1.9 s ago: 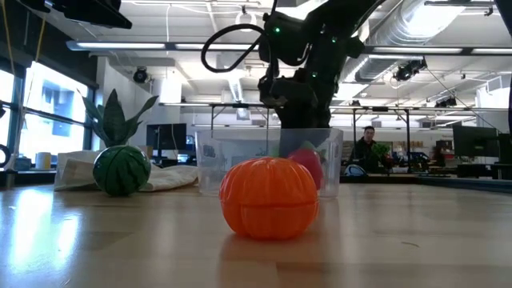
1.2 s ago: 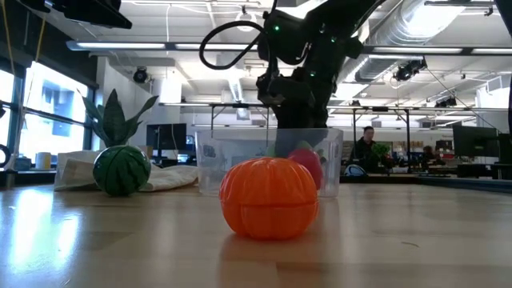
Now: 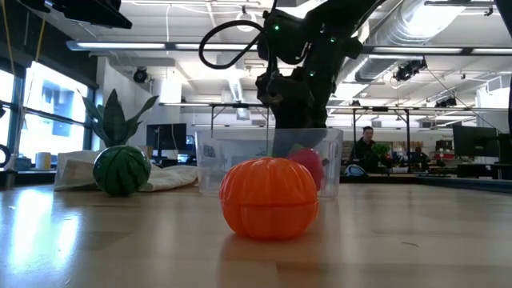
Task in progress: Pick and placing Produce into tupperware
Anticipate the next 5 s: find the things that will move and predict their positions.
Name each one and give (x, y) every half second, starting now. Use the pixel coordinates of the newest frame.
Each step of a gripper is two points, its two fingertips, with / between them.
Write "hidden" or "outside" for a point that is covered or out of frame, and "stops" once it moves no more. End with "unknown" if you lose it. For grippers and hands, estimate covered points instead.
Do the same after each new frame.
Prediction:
robot's right gripper: (275, 163)/(287, 169) (274, 161)/(287, 168) (278, 105)/(291, 121) outside/(302, 21) (294, 105)/(298, 148) (319, 201)/(319, 208) (360, 148)/(333, 182) outside/(275, 25) (245, 12)/(283, 61) (243, 84)/(298, 123) (239, 152)/(297, 172)

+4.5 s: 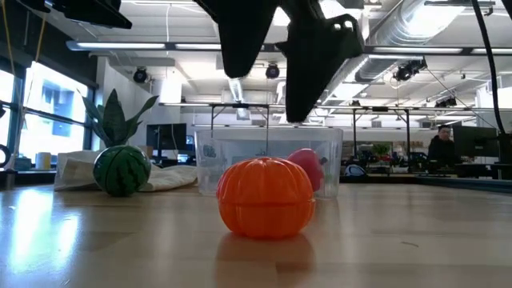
orange toy pumpkin: (266, 198) (266, 198) (266, 198) (264, 198) (263, 198) (263, 198) (264, 198) (265, 197) (266, 196) (252, 130) (261, 38)
robot's right gripper: (243, 84)/(298, 123) (239, 152)/(297, 172) (243, 177)/(299, 189) (235, 203)/(295, 209) (225, 220)/(286, 220) (234, 224)/(292, 221) (238, 230)/(291, 225) (242, 232)/(290, 226) (250, 233)/(291, 227) (244, 212)/(283, 212) (271, 25)/(287, 53)

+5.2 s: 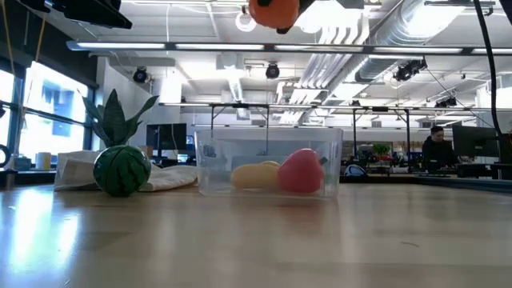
orange toy pumpkin: (274, 6) (273, 84) (268, 137) (265, 142) (264, 146) (266, 150) (268, 154) (270, 156) (269, 156) (267, 155) (264, 154)
robot's right gripper: (267, 13)/(283, 35) (266, 90)/(282, 97) (261, 146)/(276, 149) (258, 151)/(272, 155) (259, 153)/(271, 157) (264, 159)/(273, 161) (266, 163)/(275, 165) (265, 163)/(276, 165) (264, 163)/(275, 164) (261, 162)/(273, 164) (259, 162)/(271, 164)

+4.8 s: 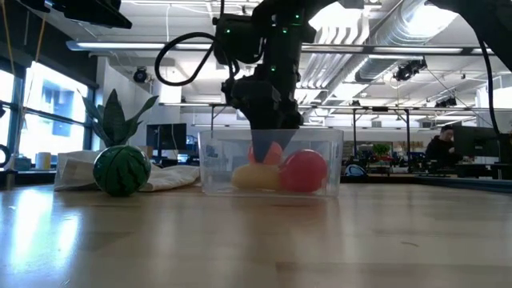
orange toy pumpkin: (266, 154) (261, 155) (261, 160) (256, 163) (252, 167) stops
robot's right gripper: (260, 162)/(272, 164) (256, 161)/(268, 164) (254, 167)/(268, 171) (249, 166)/(264, 171) (251, 166)/(267, 171) (253, 144)/(269, 151) (269, 49)/(282, 63) outside outside outside/(435, 13) outside

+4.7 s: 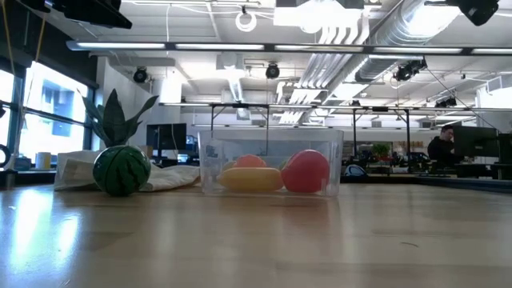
robot's left gripper: (131, 26)/(126, 24) (131, 26)/(126, 25) (131, 26)/(126, 24) (133, 26)/(128, 26) (137, 24)/(134, 23) outside (219, 26)/(221, 24) (236, 65)/(239, 64) (249, 108)/(254, 107) (248, 133)/(255, 132) (237, 134)/(244, 134)
robot's right gripper: outside/(446, 3) outside stops

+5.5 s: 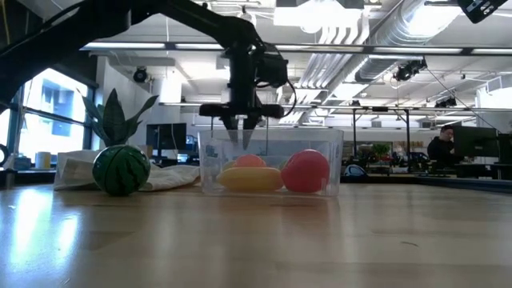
robot's left gripper: (236, 145)/(242, 145) (240, 154)/(247, 154) (246, 154)/(252, 154) (247, 153)/(254, 153) (237, 154)/(259, 153) (234, 162)/(262, 160) (234, 163)/(262, 161) (229, 164)/(257, 161) (225, 168)/(252, 167) (225, 176)/(253, 175) (225, 175)/(246, 175)

